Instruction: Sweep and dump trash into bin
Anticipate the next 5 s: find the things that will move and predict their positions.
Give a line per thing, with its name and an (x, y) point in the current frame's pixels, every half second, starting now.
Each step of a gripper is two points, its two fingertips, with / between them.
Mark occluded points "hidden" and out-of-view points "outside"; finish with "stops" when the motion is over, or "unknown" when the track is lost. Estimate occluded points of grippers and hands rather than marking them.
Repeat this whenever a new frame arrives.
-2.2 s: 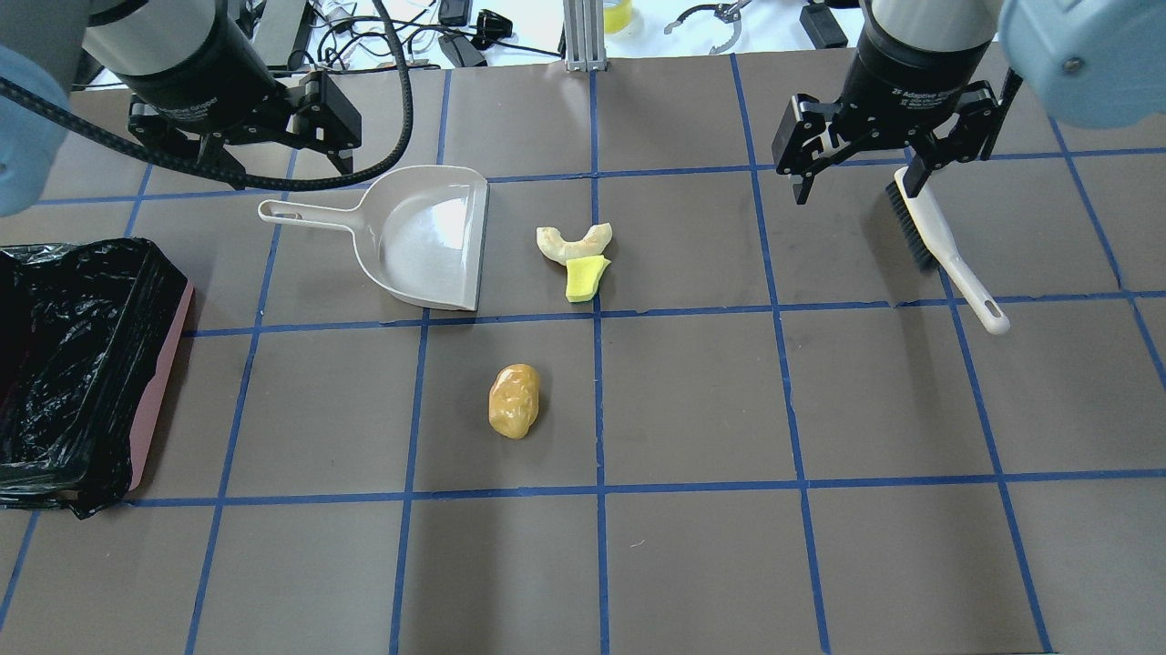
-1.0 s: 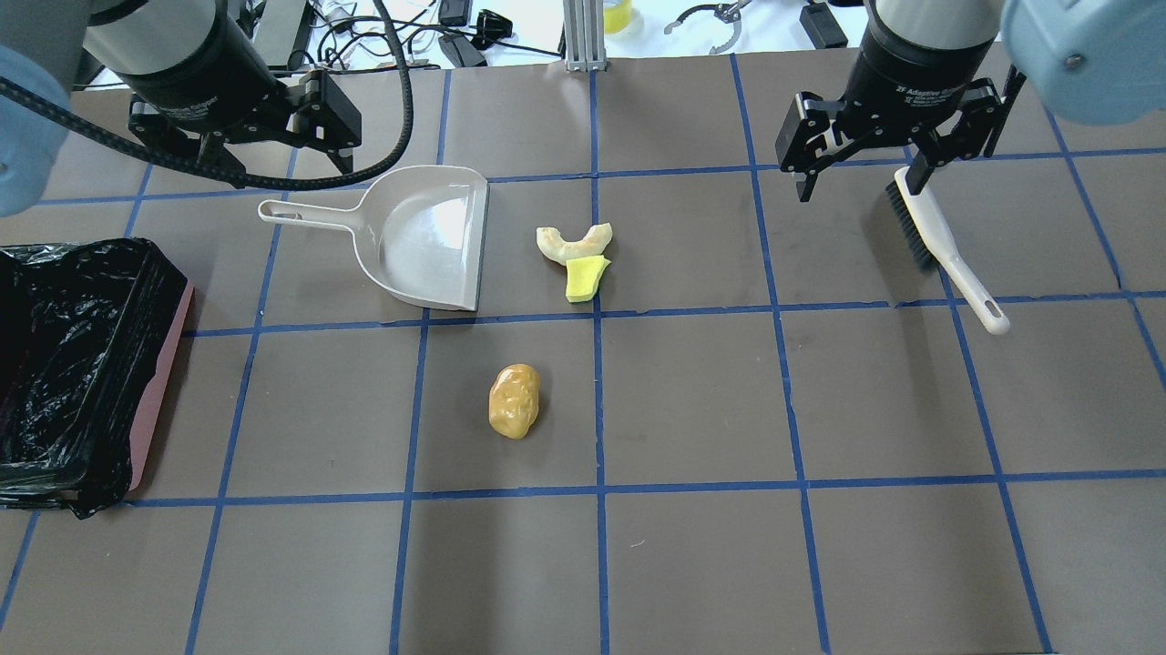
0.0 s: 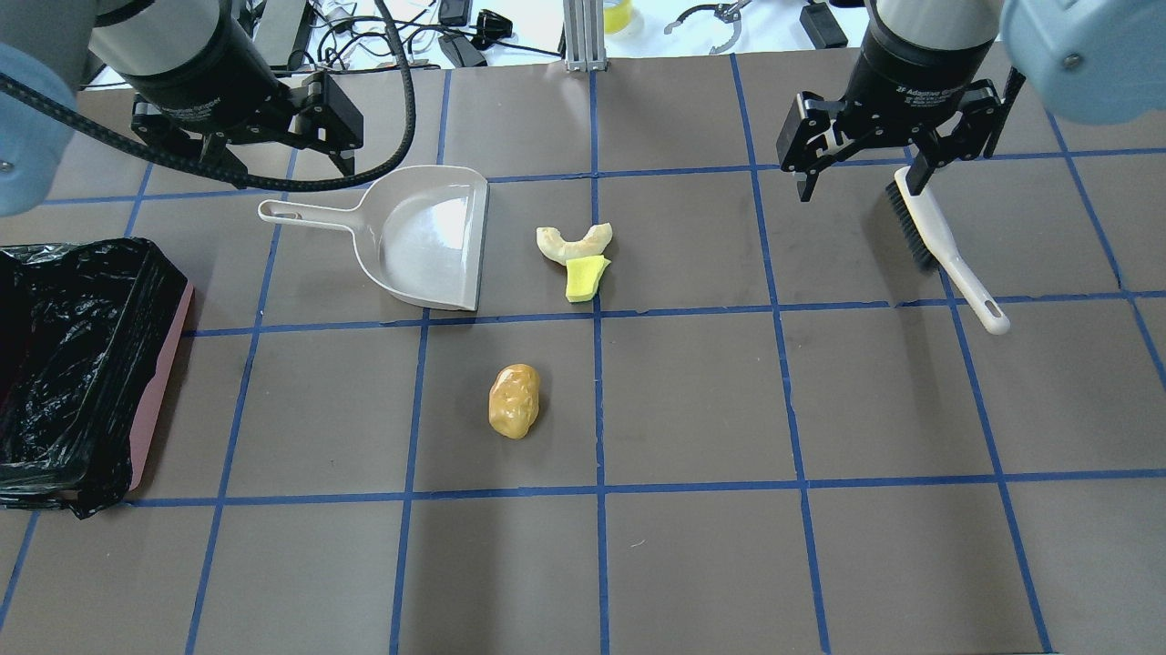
white hand brush with black bristles: (944, 244) (944, 244) (944, 244) (944, 244) (944, 244) (944, 244) (944, 244) (944, 244) (943, 233) (934, 214) (838, 226)
robot's left gripper: (252, 181)/(349, 170) (259, 153)/(345, 181) (253, 149)/(288, 213) (283, 175)/(271, 239) (284, 179)/(269, 234) (294, 188)/(281, 239) (302, 194)/(291, 240) (306, 207)/(300, 232) stops
robot's right gripper: (805, 194)/(905, 190) (805, 194)/(904, 190) (811, 193)/(911, 190) (836, 192)/(934, 191) (891, 222)/(976, 224) (925, 279)/(998, 270) (944, 295)/(1008, 275) (948, 306)/(1002, 291) (961, 307)/(981, 302) (955, 275)/(975, 271) (843, 264)/(864, 261)

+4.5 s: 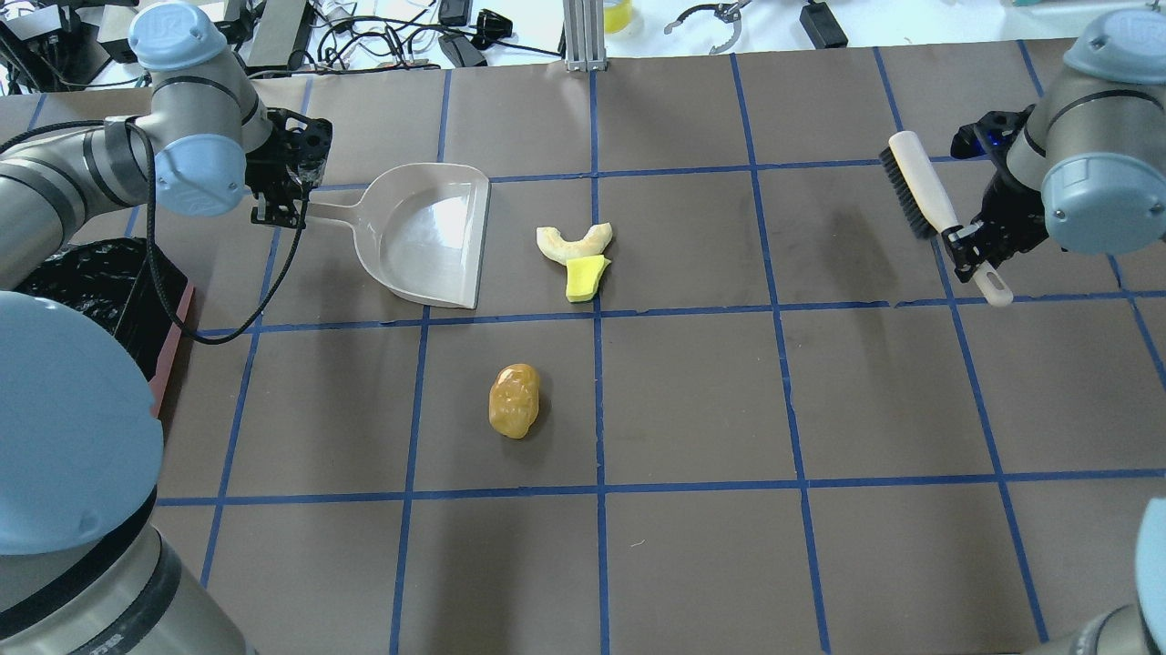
beige dustpan: (406, 231) (407, 231) (408, 231) (408, 231) (408, 231) (408, 231) (408, 231) (408, 231) (405, 232) (398, 255) (391, 324)
white hand brush with black bristles: (942, 213) (847, 225) (751, 238) (670, 257) (616, 262) (568, 257) (514, 255) (467, 257) (475, 255) (539, 294) (591, 394)
pale curved food piece: (574, 242) (574, 242) (574, 242) (574, 242) (558, 244) (530, 244) hidden hidden hidden (432, 257) (426, 325)
yellow and green sponge: (585, 278) (585, 278) (585, 278) (585, 278) hidden hidden (430, 277) hidden hidden (413, 293) (404, 361)
robot's left gripper: (306, 209)/(302, 227) (307, 209)/(303, 227) (308, 209)/(304, 228) (308, 209)/(304, 228) (309, 210)/(304, 228) (309, 210)/(304, 228) (308, 209)/(304, 228) (308, 209)/(304, 228) (308, 209)/(304, 227) (296, 218)/(290, 238) (284, 293)/(277, 315)
robot's right gripper: (959, 280)/(978, 275) (855, 262)/(876, 259) (739, 291)/(760, 291) (649, 326)/(669, 327) (596, 331)/(615, 334) (541, 322)/(560, 326) (482, 315)/(500, 321) (429, 323)/(447, 330) (423, 307)/(442, 315) (509, 343)/(530, 349) (583, 462)/(606, 467)

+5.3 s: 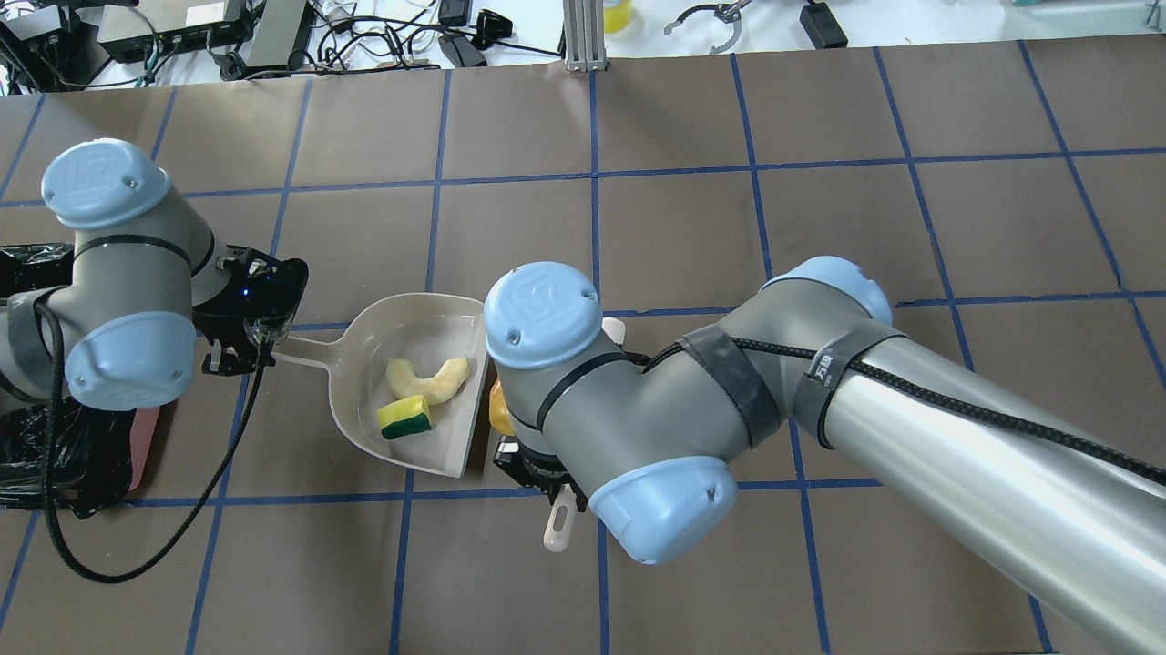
beige dustpan: (390, 378) (380, 414) (389, 414) (387, 407) (380, 396) (369, 378) (347, 354) (192, 317) (54, 328) (5, 324) hidden
white hand brush with black bristles: (585, 433) (557, 431) (514, 430) (449, 432) (421, 422) (463, 389) (517, 349) (683, 245) (858, 181) (954, 182) (966, 214)
pale curved food piece: (426, 378) (418, 414) (419, 419) (408, 420) hidden hidden (357, 351) (206, 317) (59, 327) hidden hidden
yellow and green sponge: (404, 417) (395, 453) (404, 455) (404, 451) hidden hidden (351, 398) (202, 366) (52, 379) hidden hidden
golden potato: (514, 400) hidden hidden (451, 359) (418, 341) (405, 324) (383, 298) (246, 257) (104, 265) (3, 280) (20, 320)
robot's left gripper: (280, 339)/(271, 362) (269, 381)/(261, 404) (286, 377)/(278, 400) (284, 372)/(276, 394) (282, 362)/(274, 385) (282, 360)/(274, 383) (232, 315)/(225, 338) (64, 286)/(55, 312) outside outside outside
robot's right gripper: (559, 498)/(582, 503) (531, 496)/(552, 501) (492, 493)/(513, 499) (410, 490)/(429, 498) (360, 494)/(380, 504) (410, 467)/(430, 474) (494, 415)/(516, 419) (666, 314)/(689, 316) (854, 248)/(876, 248) (956, 248)/(977, 247) (970, 277)/(991, 277)

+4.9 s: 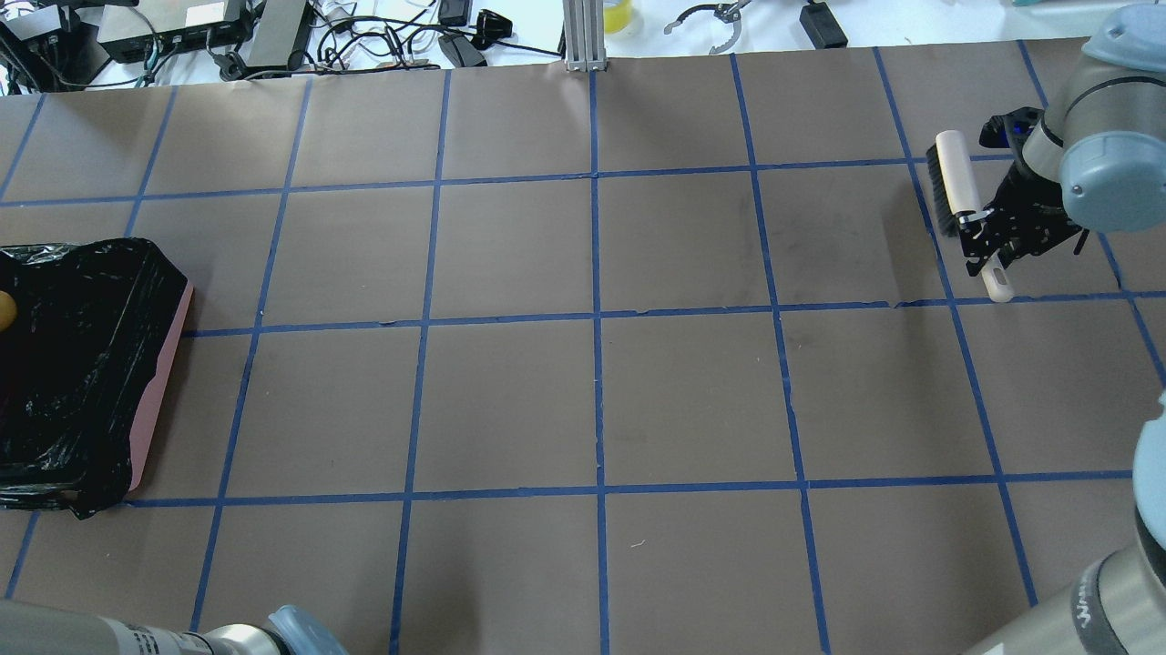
beige dustpan: hidden (4, 251) (30, 210) (176, 185) (320, 206) (365, 223) (403, 239) stops
white hand brush with black bristles: (967, 209) (961, 226) (953, 234) (948, 237) (945, 244) stops
golden potato: (2, 311) (72, 348) (102, 365) (102, 366) (102, 366) hidden hidden hidden (102, 366) stops
robot's left gripper: outside outside outside (49, 130)/(42, 156) (217, 183)/(211, 204) (289, 212)/(284, 231) (306, 216)/(301, 234) (305, 189)/(297, 227) (297, 136)/(305, 193) (255, 158)/(312, 207) (265, 223)/(354, 235)
robot's right gripper: (971, 272)/(991, 272) (965, 292)/(985, 292) (957, 295)/(977, 296) (955, 298)/(974, 299) (951, 305)/(971, 305) (949, 305)/(974, 306) (945, 297)/(988, 298) (955, 241)/(1010, 240) (888, 200)/(955, 192) (836, 205)/(909, 191) (814, 197)/(895, 180)

